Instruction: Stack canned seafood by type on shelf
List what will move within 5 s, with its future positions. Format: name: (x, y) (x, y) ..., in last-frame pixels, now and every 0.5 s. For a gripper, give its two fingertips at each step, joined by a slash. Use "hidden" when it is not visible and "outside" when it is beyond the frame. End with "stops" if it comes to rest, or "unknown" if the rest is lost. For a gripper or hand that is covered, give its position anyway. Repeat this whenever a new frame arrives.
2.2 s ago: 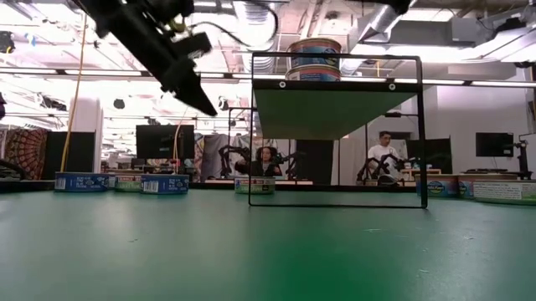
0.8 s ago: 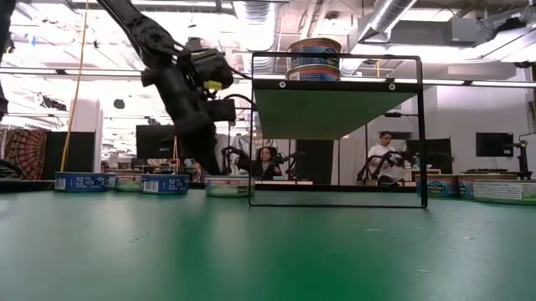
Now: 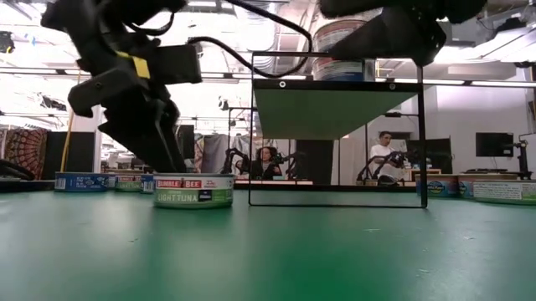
green Bumble Bee tuna can: (193, 191) (185, 190) (177, 190) (176, 190) (176, 190) (176, 190) (178, 190) (169, 182) (112, 162) (126, 163) (137, 163)
orange and blue salmon can: (343, 38) (344, 38) (345, 38) (328, 41) (324, 42) stops
orange and blue salmon can: (343, 69) (344, 69) (344, 69) (328, 70) (324, 70) stops
robot's left gripper: (173, 176)/(162, 183) (145, 157)/(129, 161) (137, 130)/(117, 130) (137, 119)/(124, 118) (151, 136)/(141, 142) (152, 160)/(143, 169) (162, 165)/(153, 175) (144, 172)/(128, 185) (127, 180)/(110, 194) (118, 130)/(100, 131) (161, 88)/(149, 80)
robot's right gripper: (329, 16)/(334, 57) outside/(391, 12) (386, 41)/(396, 57) (361, 72)/(374, 82) outside outside outside outside outside stops

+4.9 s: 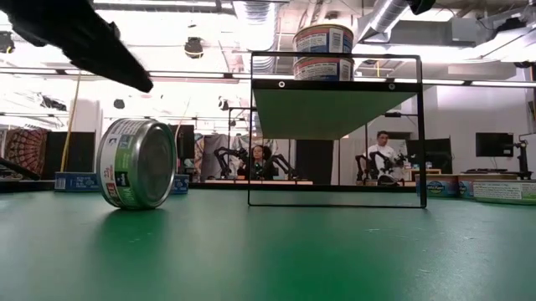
green Bumble Bee tuna can: (137, 163) (138, 163) (145, 164) (142, 164) (142, 165) (143, 144) (189, 55) (255, 22) hidden hidden hidden
robot's left gripper: (154, 87)/(145, 75) (171, 72)/(160, 74) (148, 74)/(83, 94) (162, 134)/(102, 150) (151, 148)/(112, 156) (161, 134)/(135, 141) (208, 27)/(197, 19) (260, 37)/(259, 25) (284, 79)/(285, 66) (287, 97)/(291, 79) (270, 80)/(273, 73)
robot's right gripper: outside outside/(333, 1) outside/(333, 5) outside/(335, 9) outside/(337, 12) outside/(338, 13) outside/(394, 26) outside/(408, 7) outside/(414, 0) stops

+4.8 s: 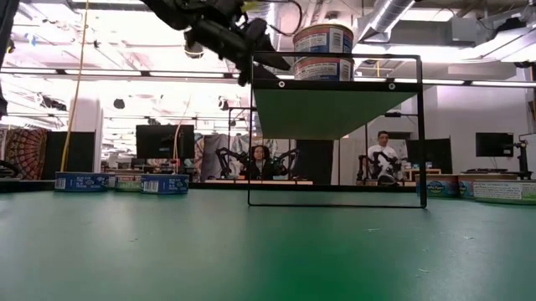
robot's left gripper: (282, 81)/(288, 67) (261, 98)/(260, 98) (276, 104)/(278, 105) (281, 79)/(284, 83) (219, 82)/(217, 81) (162, 138)/(161, 153) (165, 161)/(163, 174) (167, 163)/(162, 180) (161, 154)/(155, 174) (153, 149)/(148, 165) (149, 164)/(139, 179)
robot's right gripper: outside outside/(404, 5) outside/(404, 3) outside outside outside outside stops

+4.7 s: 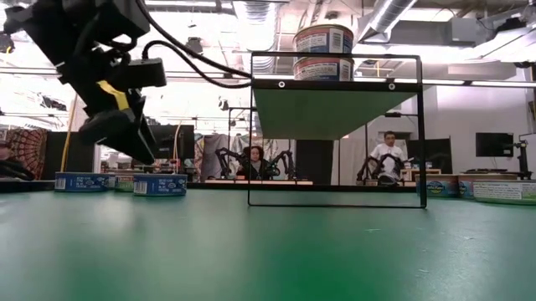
blue tuna can: (160, 185) (155, 180) (149, 175) (144, 170) (131, 167) (121, 168) (122, 167) (122, 168) (121, 167) (104, 176) (84, 183)
robot's left gripper: (155, 146)/(153, 162) (142, 177)/(135, 186) (128, 184)/(128, 184) (123, 184)/(123, 184) (112, 192)/(112, 192) (83, 182)/(83, 182) (164, 105)/(157, 106) (150, 138)/(124, 139) (141, 148)/(121, 148) (132, 129)/(131, 129) (103, 159)/(96, 161)

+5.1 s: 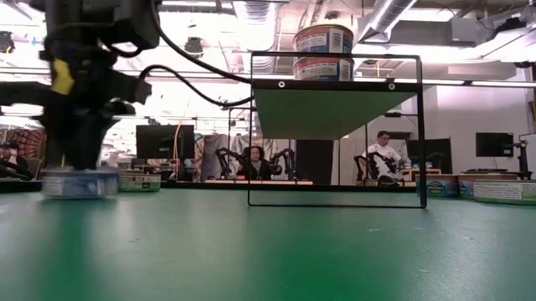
blue tuna can: (80, 184) (83, 188) (84, 189) (90, 189) (110, 188) (77, 161) (80, 161) (82, 161) (85, 161) (88, 161) (114, 162)
robot's left gripper: (89, 171)/(80, 173) (102, 171)/(89, 170) (105, 127)/(89, 124) (69, 181)/(28, 193) (79, 192)/(76, 195) (50, 203)/(50, 203) (17, 139)/(16, 139) (23, 131)/outside (78, 121)/(57, 101) (102, 143)/(90, 137) (111, 143)/(101, 146)

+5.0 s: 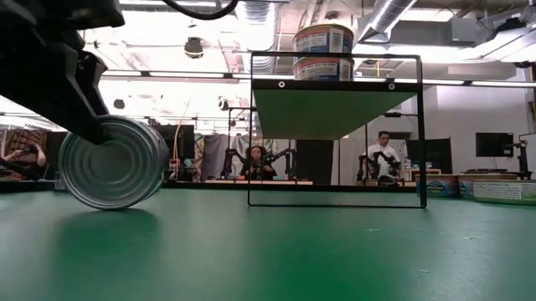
blue tuna can: (114, 162) (150, 47) (203, 19) (260, 13) (280, 39) (290, 57) (290, 65) (290, 68) (290, 69) (288, 74) (286, 81)
robot's left gripper: (111, 143)/(101, 146) (146, 27)/(136, 32) outside outside/(252, 9) (280, 41)/(281, 54) (302, 54)/(300, 65) (306, 63)/(302, 74) (306, 65)/(301, 78) (305, 64)/(299, 79) (304, 62)/(298, 77) (306, 55)/(301, 70)
robot's right gripper: outside outside outside outside/(366, 12) (357, 13)/(367, 28) (363, 22)/(371, 35) (365, 25)/(374, 38) (365, 25)/(374, 38) (365, 25)/(374, 38) (364, 23)/(373, 36) (362, 22)/(371, 34)

